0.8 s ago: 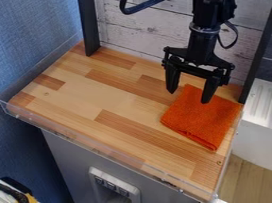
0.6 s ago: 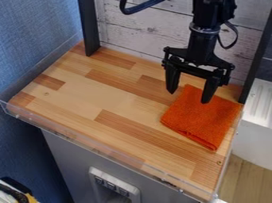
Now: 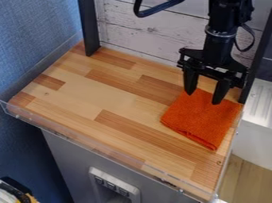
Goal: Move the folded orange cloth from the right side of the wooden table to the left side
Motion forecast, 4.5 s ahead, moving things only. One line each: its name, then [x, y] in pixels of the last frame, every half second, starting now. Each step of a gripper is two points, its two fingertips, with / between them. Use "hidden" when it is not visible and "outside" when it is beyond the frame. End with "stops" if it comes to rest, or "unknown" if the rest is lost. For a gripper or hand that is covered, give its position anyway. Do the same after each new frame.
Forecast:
folded orange cloth: [202, 117] [199, 116] [187, 113] [174, 111] [161, 108] [137, 101] [113, 93] [94, 87] stops
black robot gripper: [190, 95]/[215, 104] [198, 102]/[206, 105] [185, 106]/[191, 108] [171, 110]/[176, 112] [157, 114]/[162, 115] [131, 104]/[135, 105] [105, 95]/[109, 96] [87, 84]/[96, 86] [110, 72]/[134, 78] [140, 66]/[168, 74]

